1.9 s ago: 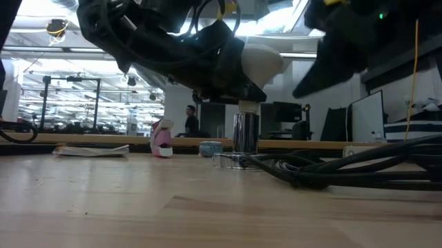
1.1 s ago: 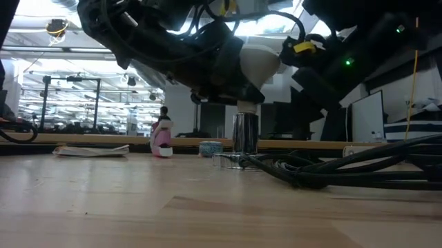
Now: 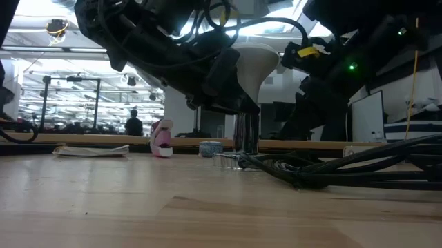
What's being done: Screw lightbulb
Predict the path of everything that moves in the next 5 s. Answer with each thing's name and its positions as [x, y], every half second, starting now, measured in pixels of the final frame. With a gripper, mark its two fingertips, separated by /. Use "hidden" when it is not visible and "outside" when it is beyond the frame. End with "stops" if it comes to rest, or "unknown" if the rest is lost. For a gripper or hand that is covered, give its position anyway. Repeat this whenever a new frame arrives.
robot's left gripper: [244, 123]/[251, 122] [244, 123]/[251, 122] [244, 123]/[252, 122] [244, 123]/[252, 122] [244, 123]/[252, 122] [245, 121]/[253, 120] [245, 100]/[253, 96] [223, 110]/[234, 103] [187, 67]/[194, 56] [176, 74]/[180, 55] [207, 98]/[213, 81]
robot's right gripper: [280, 128]/[281, 127] [281, 100]/[282, 99] [295, 22]/[296, 23] [265, 35]/[267, 35] [257, 29]/[258, 30] [249, 38]/[251, 39] [248, 38]/[250, 39] [248, 38]/[250, 39] [247, 36]/[249, 38] stops

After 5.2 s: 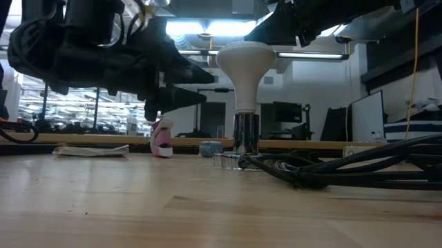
white light bulb: [247, 74] [247, 74] [247, 74] [245, 77] [244, 79] [244, 80] [245, 82] [245, 83] [245, 83] [240, 85] [239, 85]
chrome lamp socket: [244, 145] [244, 145] [244, 145] [242, 145] [240, 145] [239, 145] [237, 145] [236, 145] [235, 145] [229, 145] [227, 145]
bundled black power cord: [356, 165] [356, 165] [356, 165] [353, 164] [349, 163] [348, 163] [345, 162] [342, 162] [340, 162] [328, 160] [325, 160]
robot's left gripper: [207, 97]/[213, 79] [230, 113]/[234, 98] [228, 127]/[230, 106] [232, 100]/[232, 70] [231, 103]/[233, 81] [231, 103]/[233, 82] [231, 104]/[234, 81] [231, 104]/[233, 82] [232, 102]/[233, 85] [232, 102]/[232, 85] [229, 107]/[235, 89]
robot's right gripper: [247, 34]/[248, 36] [246, 33]/[248, 35] [246, 33]/[248, 34] [246, 33]/[248, 34] [246, 32]/[247, 34] [246, 36]/[247, 37] [248, 40]/[249, 41] [248, 40]/[250, 41] [247, 41]/[249, 42] [243, 49]/[245, 50] [243, 48]/[245, 50]

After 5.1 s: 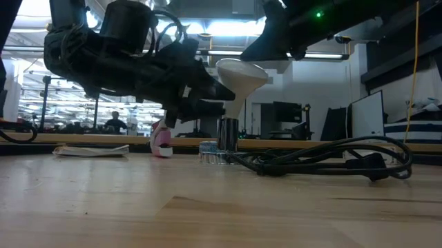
chrome lamp socket: [227, 145] [228, 145] [228, 145] [230, 145] [232, 145] [234, 145] stops
robot's left gripper: [225, 109]/[234, 95] [214, 119]/[225, 112] [212, 127]/[223, 123] [228, 124]/[239, 122] [228, 130]/[238, 128] [232, 130]/[239, 128] [236, 127]/[243, 125] [236, 128]/[243, 126] [235, 128]/[243, 126] [234, 129]/[245, 122] [234, 127]/[246, 122]
robot's right gripper: [243, 48]/[245, 50] [243, 48]/[245, 50] [243, 48]/[245, 50] [242, 48]/[244, 49] [242, 46]/[244, 47] [240, 49]/[242, 50] [239, 52]/[241, 53] [237, 58]/[239, 59] stops

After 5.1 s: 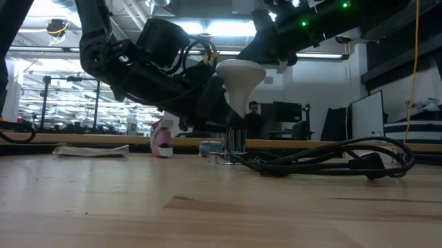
robot's left gripper: [234, 128]/[246, 121] [239, 116]/[251, 107] [243, 105]/[254, 95] [244, 106]/[250, 101] [242, 110]/[248, 105] [243, 108]/[249, 106] stops
robot's right gripper: [237, 61]/[239, 62] [237, 61]/[239, 62] [237, 61]/[239, 62] [238, 62]/[240, 62] [235, 54]/[238, 55] [236, 43]/[238, 44] [253, 43]/[253, 44] [258, 93]/[258, 94] [255, 93]/[255, 94] [259, 100]/[258, 103] [253, 128]/[255, 132]

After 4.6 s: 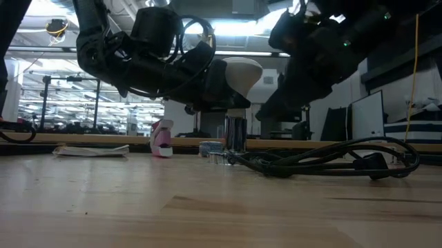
bundled black power cord: [329, 160] [329, 159] [330, 157] [333, 156] [346, 154] [344, 153] [322, 153] [308, 154] [306, 153] [318, 155] [317, 155]
robot's right gripper: [257, 104]/[257, 107] [250, 124]/[252, 129] [248, 124]/[251, 129] [252, 150]/[256, 152] [270, 161]/[271, 161] [293, 156]/[294, 156] [276, 145]/[276, 144] [267, 142]/[268, 141] [259, 120]/[260, 119] [258, 113]/[258, 113] [248, 107]/[249, 107]

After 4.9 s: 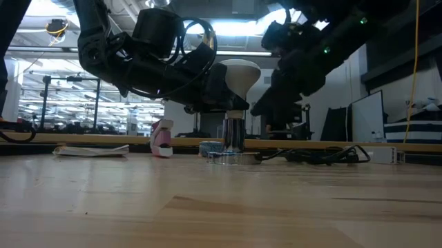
bundled black power cord: [317, 155] [317, 155] [317, 155] [317, 155] [315, 155] [312, 154] [297, 154] stops
robot's right gripper: [252, 104]/[252, 104] [240, 118]/[240, 118] [245, 125]/[247, 124] [263, 140]/[266, 137] [266, 147]/[269, 145] [269, 151]/[271, 149] [270, 141]/[274, 137] [256, 137]/[258, 136] [255, 130]/[257, 128] [252, 132]/[252, 127] [263, 152]/[265, 145]

